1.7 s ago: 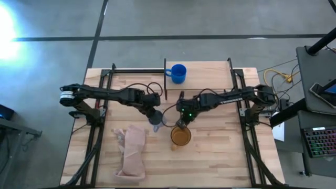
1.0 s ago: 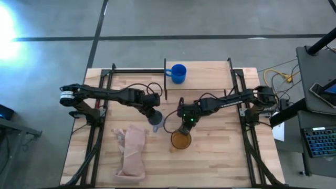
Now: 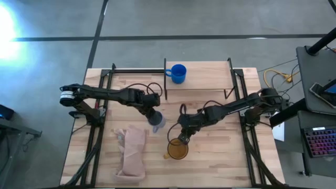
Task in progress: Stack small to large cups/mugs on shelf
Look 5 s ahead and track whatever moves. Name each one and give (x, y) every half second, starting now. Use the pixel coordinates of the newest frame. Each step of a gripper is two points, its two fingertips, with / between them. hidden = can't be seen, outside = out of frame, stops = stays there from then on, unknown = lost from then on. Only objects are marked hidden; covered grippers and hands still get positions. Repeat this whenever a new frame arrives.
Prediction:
gray mug: (156, 120) (160, 120) (163, 121) (174, 116) (177, 117) (178, 117) (180, 117) (182, 117) (182, 117) stops
robot's left gripper: (155, 114)/(155, 114) (155, 115)/(156, 115) (162, 114)/(162, 114) (176, 108)/(176, 108) (180, 110)/(181, 110) (182, 110)/(182, 110) (183, 109)/(183, 110) (184, 110)/(184, 111) (184, 109)/(184, 111) (185, 106)/(185, 110) (176, 105)/(179, 109)
robot's right gripper: (179, 136)/(180, 136) (178, 126)/(178, 126) (198, 100)/(198, 100) (205, 101)/(205, 101) (209, 90)/(209, 90) (214, 84)/(214, 84) (213, 85)/(213, 85) (214, 87)/(214, 87) stops

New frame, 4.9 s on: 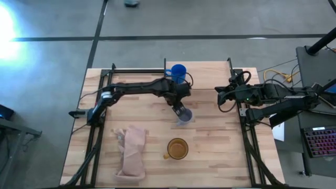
gray mug: (184, 117) (184, 117) (184, 117) (184, 117) (183, 117) (182, 117) (180, 117) (179, 116) (181, 116) (183, 115) (192, 104)
robot's left gripper: (177, 103)/(180, 107) (173, 109)/(176, 112) (172, 111)/(175, 114) (164, 108)/(167, 110) (154, 109)/(157, 111) (153, 110)/(156, 112) stops
robot's right gripper: (215, 88)/(215, 88) (213, 94)/(213, 94) (207, 110)/(207, 110) (194, 116)/(196, 115) (187, 119)/(191, 118) (184, 114)/(187, 114) (180, 115)/(184, 113) (183, 112)/(184, 110) (184, 112)/(185, 111) (184, 111)/(184, 111) (198, 101)/(198, 101)

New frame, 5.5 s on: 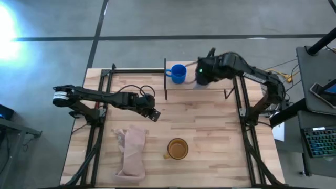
gray mug: (202, 80) (201, 74) (200, 74) stops
robot's right gripper: (210, 77)/(210, 77) (209, 71)/(209, 71) (208, 72)/(208, 72) (205, 73)/(207, 73) (205, 71)/(209, 72) (215, 71)/(216, 71) (217, 73)/(217, 73) (214, 73)/(214, 73) (209, 72)/(209, 72) (208, 73)/(208, 73) (209, 75)/(209, 75)

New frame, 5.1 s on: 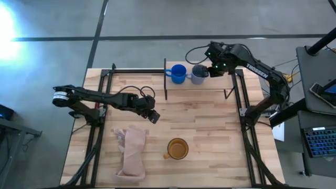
robot's right gripper: (210, 76)/(210, 76) (194, 83)/(194, 83) (186, 81)/(186, 81) (189, 77)/(189, 77) (190, 79)/(190, 79) (191, 79)/(191, 79) (191, 78)/(191, 78) (190, 76)/(190, 76) (192, 75)/(192, 75) (188, 77)/(188, 77) (192, 103)/(194, 101)

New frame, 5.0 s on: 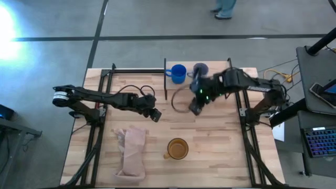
large yellow mug: (177, 149) (177, 149) (177, 149) (177, 149) (177, 149) (179, 146) (186, 137) (204, 117) (217, 97) (223, 84) (225, 75)
robot's left gripper: (158, 112)/(161, 114) (158, 115)/(161, 117) (155, 117)/(157, 119) (151, 117)/(154, 120) (151, 118)/(153, 121) (150, 118)/(152, 121) (149, 118)/(151, 122) (152, 117)/(155, 121) stops
robot's right gripper: (192, 103)/(194, 101) (194, 121)/(199, 117) (185, 136)/(190, 133) (184, 147)/(189, 143) (179, 148)/(184, 145) (182, 144)/(183, 143) (193, 134)/(193, 134) (213, 115)/(213, 115) (225, 98)/(226, 98) (234, 84)/(234, 84) (235, 76)/(236, 76)

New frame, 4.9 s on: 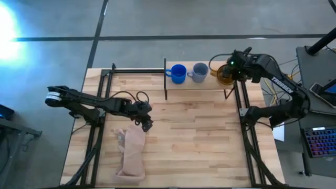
robot's right gripper: (234, 77)/(234, 77) (232, 73)/(232, 73) (232, 73)/(232, 73) (230, 73)/(230, 73) (229, 73)/(231, 73) (230, 69)/(232, 69) (230, 67)/(231, 67) (231, 69)/(233, 69) (231, 68)/(235, 68) (222, 57)/(222, 57) (215, 52)/(215, 52)

